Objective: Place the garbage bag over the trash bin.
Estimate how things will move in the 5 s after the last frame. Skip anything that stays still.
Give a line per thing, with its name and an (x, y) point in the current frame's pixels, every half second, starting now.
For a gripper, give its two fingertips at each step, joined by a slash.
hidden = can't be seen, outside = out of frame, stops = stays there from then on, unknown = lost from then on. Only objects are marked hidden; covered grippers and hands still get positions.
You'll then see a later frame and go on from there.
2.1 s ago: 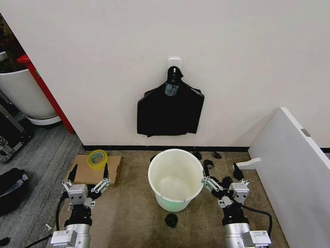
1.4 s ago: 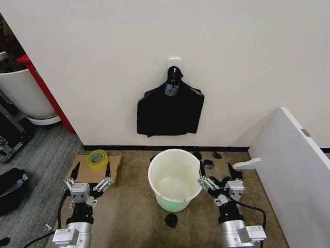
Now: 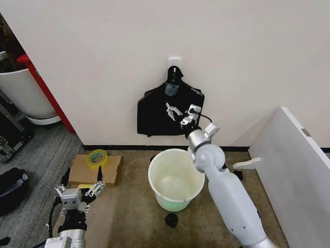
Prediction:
black garbage bag: (171, 107) (171, 108) (171, 109) (172, 109) (173, 115) (175, 120) (174, 118) (173, 116) stops
robot's right gripper: (178, 104)/(167, 100) (174, 92)/(169, 91) (173, 91)/(173, 91) (179, 118)/(179, 118) (182, 148)/(182, 148) (178, 170)/(178, 170) (175, 185)/(175, 185) (173, 192)/(173, 192) (183, 163)/(177, 165) (183, 156)/(170, 159) (175, 154)/(169, 155)

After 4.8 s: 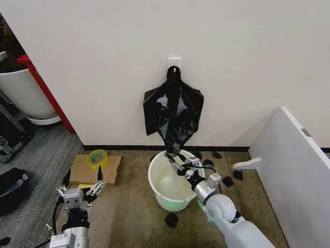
black garbage bag: (174, 115) (174, 115) (174, 120) (174, 123) (174, 126) (175, 122) stops
robot's left gripper: (70, 171)/(98, 167) (70, 170)/(98, 167) (71, 171)/(99, 168) (72, 171)/(99, 168) (73, 171)/(100, 168) (107, 157)/(133, 164) (128, 133)/(150, 146) (144, 123)/(163, 135) (152, 115)/(170, 126) (162, 120)/(169, 125) (161, 121)/(161, 121)
robot's right gripper: (177, 154)/(168, 156) (171, 154)/(170, 154) (173, 162)/(172, 162) (170, 175)/(170, 175) (168, 178)/(168, 178) (177, 163)/(177, 163) (170, 163)/(170, 163) (172, 162)/(172, 162) (176, 161)/(176, 161) (179, 160)/(179, 160) (180, 160)/(180, 160)

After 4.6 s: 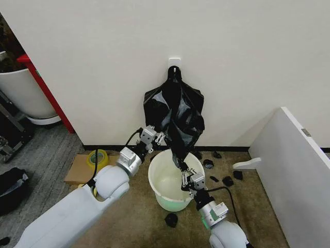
black garbage bag: (176, 120) (176, 119) (175, 118) (174, 117) (174, 117) (174, 117) (173, 117) (174, 120) (179, 129) (182, 141) (186, 154)
robot's left gripper: (162, 121)/(167, 124) (160, 121)/(160, 121) (159, 119)/(160, 119) (164, 120)/(164, 120) (160, 122)/(160, 122) (158, 124)/(158, 124) (156, 122)/(156, 122) (152, 122)/(152, 122) (159, 130)/(159, 130) (161, 144)/(161, 144) (165, 152)/(165, 152)
robot's right gripper: (179, 160)/(179, 160) (181, 160)/(180, 160) (202, 159)/(188, 165) (201, 136)/(181, 146) (184, 125)/(167, 136) (175, 124)/(167, 128) (179, 126)/(179, 126) (189, 123)/(189, 123) (208, 122)/(208, 122) (207, 136)/(207, 136) (215, 151)/(215, 151)

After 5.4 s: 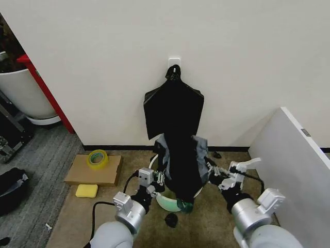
black garbage bag: (181, 167) (175, 168) (176, 176) (176, 185) stops
robot's left gripper: (165, 163)/(166, 163) (153, 162)/(153, 162) (148, 187)/(148, 187) (144, 196)/(145, 196) (140, 190)/(140, 190) (138, 188)/(138, 188) (131, 190)/(142, 192) (117, 184)/(139, 187) (95, 184)/(120, 184) (93, 198)/(119, 197) (92, 207)/(119, 206)
robot's right gripper: (206, 158)/(206, 158) (201, 169)/(201, 169) (207, 187)/(207, 187) (209, 195)/(209, 195) (206, 194)/(206, 194) (205, 196)/(205, 196) (215, 196)/(205, 194) (239, 190)/(216, 187) (213, 154)/(195, 164) (189, 144)/(178, 155) (178, 143)/(171, 156)

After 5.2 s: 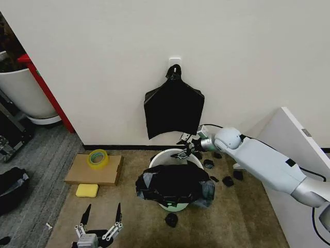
black garbage bag: (175, 184) (175, 184) (169, 185) (170, 179) (171, 173) (171, 166) (169, 172) stops
pale green trash bin: (176, 179) (176, 179) (173, 178) (176, 174) (180, 171) (184, 167) (180, 174) (179, 176) stops
robot's left gripper: (91, 206)/(118, 205) (89, 207)/(117, 205) (86, 208)/(114, 205) (88, 205)/(115, 202) (93, 200)/(120, 198) (92, 199)/(119, 197) (92, 200)/(119, 198) (94, 200)/(121, 198) (96, 201)/(122, 199) (100, 199)/(126, 198) (100, 197)/(125, 196)
robot's right gripper: (177, 145)/(172, 155) (176, 152)/(175, 155) (176, 154)/(176, 154) (183, 148)/(183, 148) (204, 151)/(204, 151) (204, 159)/(204, 159) (201, 168)/(201, 168) (201, 172)/(198, 171) (219, 160)/(205, 157) (186, 152)/(166, 157) (186, 153)/(174, 157)

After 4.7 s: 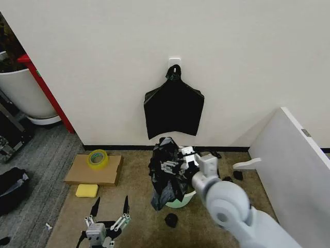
black garbage bag: (168, 172) (168, 172) (168, 172) (168, 172) (168, 172) (168, 172) (168, 172) (168, 171) (168, 171) (166, 169) (164, 164)
pale green trash bin: (179, 176) (178, 176) (178, 176) (178, 176) (178, 176) (178, 176) (178, 176) (177, 176) (177, 175) (175, 172) (168, 166)
robot's left gripper: (100, 199)/(126, 198) (103, 195)/(128, 194) (113, 184)/(136, 184) (129, 173)/(149, 173) (141, 166)/(160, 166) (148, 165)/(166, 165) (146, 163)/(165, 164) (149, 166)/(162, 166) (156, 170)/(159, 170) (153, 169)/(153, 169) (142, 161)/(142, 161)
robot's right gripper: (180, 152)/(162, 157) (184, 155)/(176, 157) (182, 156)/(182, 156) (179, 155)/(179, 155) (176, 157)/(176, 157) (177, 157)/(177, 157) (178, 157)/(178, 157) (179, 157)/(179, 157) (180, 156)/(179, 157) (180, 156)/(180, 156) (190, 148)/(190, 148)

